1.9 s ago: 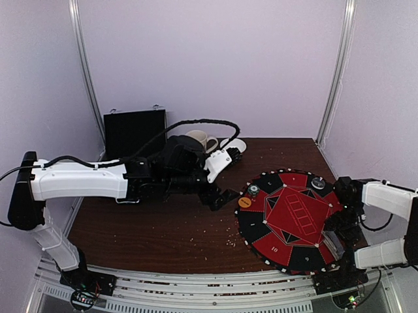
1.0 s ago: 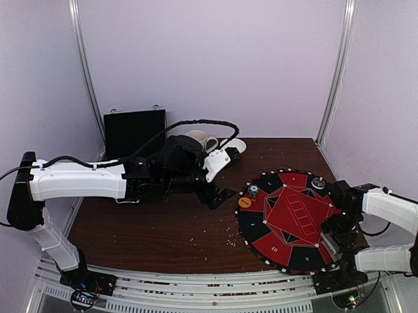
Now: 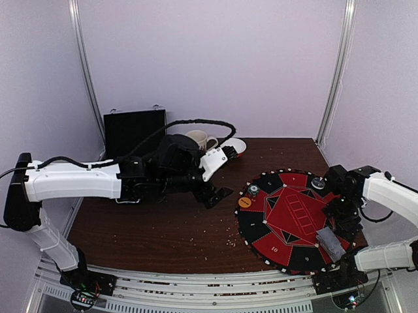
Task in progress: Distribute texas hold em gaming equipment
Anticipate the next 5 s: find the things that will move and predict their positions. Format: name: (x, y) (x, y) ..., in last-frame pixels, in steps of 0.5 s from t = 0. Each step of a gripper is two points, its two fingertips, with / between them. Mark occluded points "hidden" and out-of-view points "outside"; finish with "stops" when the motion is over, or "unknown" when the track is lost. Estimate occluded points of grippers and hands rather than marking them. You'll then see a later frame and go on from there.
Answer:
left gripper: (234, 190)/(229, 188) (230, 191)/(225, 189) (228, 193)/(223, 191) (227, 199)/(222, 197) (226, 203)/(221, 201) (226, 204)/(221, 202) (226, 205)/(221, 203) (223, 207)/(218, 205) (220, 210)/(215, 208) stops
right gripper: (331, 226)/(351, 242) (316, 193)/(326, 199) (313, 201)/(320, 203) (313, 224)/(320, 226) (312, 242)/(321, 245) (314, 236)/(323, 240) (314, 227)/(325, 232) (320, 218)/(330, 223) (327, 212)/(336, 217) (330, 223)/(341, 229) (332, 235)/(344, 241)

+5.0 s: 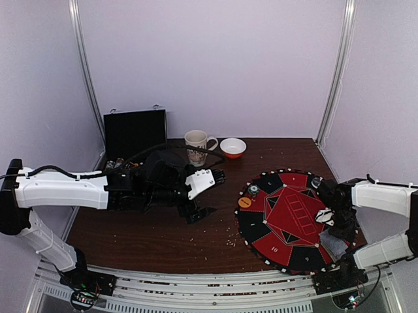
left gripper: (217, 209)/(212, 207) (217, 209)/(212, 207) (217, 209)/(212, 207) (217, 210)/(212, 208) (217, 211)/(212, 209) (222, 214)/(216, 212) (240, 220)/(234, 216) (275, 234)/(270, 229) (301, 251)/(297, 244) (302, 254)/(299, 247) (304, 258)/(301, 250)
right gripper: (332, 235)/(345, 241) (326, 230)/(338, 236) (320, 227)/(331, 233) (316, 238)/(325, 242) (316, 238)/(325, 242) (311, 206)/(318, 208) (315, 179)/(322, 182) (335, 206)/(345, 212) (341, 224)/(351, 230) (339, 227)/(351, 235) (336, 229)/(352, 240)

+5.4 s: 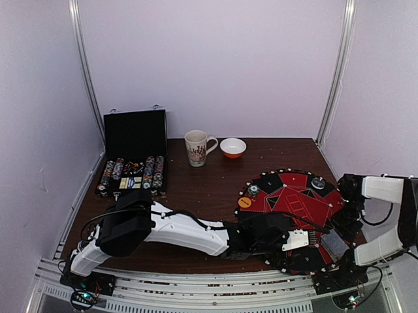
deck of blue-backed playing cards: (335, 244) (334, 245) (331, 249) (330, 250) (330, 250) (330, 250) (330, 250) (328, 251) (320, 258) (316, 261) (315, 262)
left gripper: (306, 261)/(303, 253) (306, 262)/(303, 254) (306, 262)/(303, 254) (306, 262)/(303, 254) (306, 262)/(303, 254) (302, 265)/(301, 256) (302, 265)/(300, 256) (300, 266)/(299, 256) (296, 270)/(297, 258) (296, 274)/(298, 261) (296, 279)/(300, 265)
right gripper: (334, 231)/(352, 244) (332, 231)/(351, 245) (326, 235)/(344, 246) (326, 233)/(346, 244) (335, 235)/(351, 243) (342, 246)/(349, 256) (342, 246)/(349, 256) (340, 247)/(347, 257) (329, 248)/(340, 258) (323, 246)/(336, 256) (321, 244)/(334, 253)

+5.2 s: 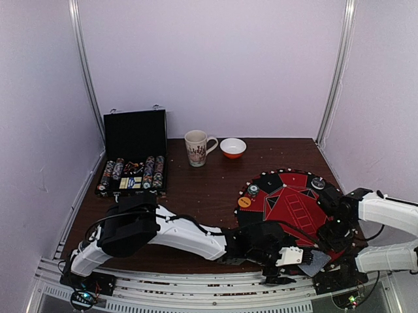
deck of blue-backed playing cards: (314, 262) (314, 262) (314, 262) (310, 262) (301, 260) (301, 260) (299, 260) (297, 261) (290, 261) (283, 261) (281, 260)
left gripper: (297, 281)/(300, 266) (304, 277)/(308, 262) (309, 273)/(312, 260) (306, 273)/(310, 260) (299, 273)/(301, 260) (297, 273)/(300, 260) (297, 273)/(299, 260) (296, 273)/(298, 260) (289, 273)/(293, 258) (281, 272)/(286, 257) (278, 271)/(283, 256)
right gripper: (320, 243)/(333, 252) (320, 243)/(333, 252) (321, 244)/(334, 253) (314, 243)/(327, 252) (305, 239)/(319, 249) (317, 230)/(330, 239) (315, 238)/(328, 246) (308, 247)/(321, 255) (298, 249)/(314, 258) (290, 248)/(309, 258) (290, 246)/(308, 257)

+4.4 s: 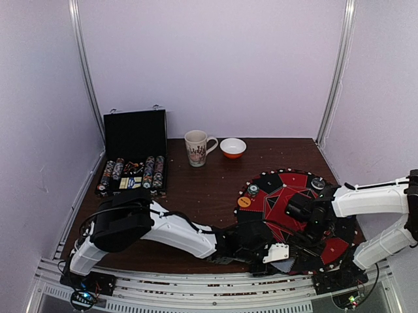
left gripper: (282, 272)/(287, 257) (279, 271)/(284, 256) (275, 270)/(281, 254) (279, 265)/(281, 249) (291, 270)/(286, 250) (292, 271)/(286, 252) (291, 272)/(286, 254) (290, 273)/(286, 258) (289, 273)/(286, 261) (284, 269)/(283, 262) (265, 266)/(264, 260)
right gripper: (291, 248)/(309, 258) (290, 247)/(308, 258) (296, 238)/(314, 249) (302, 216)/(326, 230) (309, 191)/(318, 200) (307, 190)/(313, 197) (308, 193)/(313, 203) (310, 194)/(313, 205) (310, 194)/(313, 205) (309, 194)/(313, 204) (301, 187)/(306, 195)

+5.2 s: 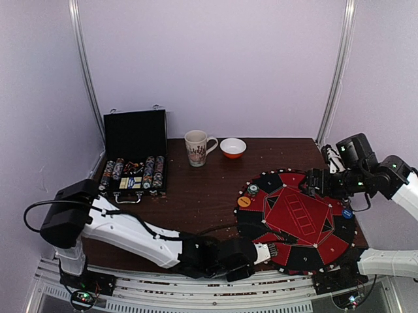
deck of blue-backed playing cards: hidden (251, 227) (236, 202) (232, 202) (232, 206) (228, 208) stops
left gripper: (259, 265)/(259, 260) (249, 233)/(248, 226) (235, 210)/(234, 202) (231, 208)/(230, 200) (230, 211)/(230, 203) (229, 218)/(228, 206) (229, 215)/(228, 206) (227, 212)/(227, 205) stops
right gripper: (299, 185)/(304, 192) (282, 181)/(284, 185) (264, 181)/(265, 185) (238, 194)/(240, 200) (232, 192)/(233, 202) (230, 192)/(231, 201) (229, 193)/(230, 201) (231, 194)/(232, 202) (236, 195)/(237, 200) (238, 193)/(239, 196) (239, 191)/(240, 194)

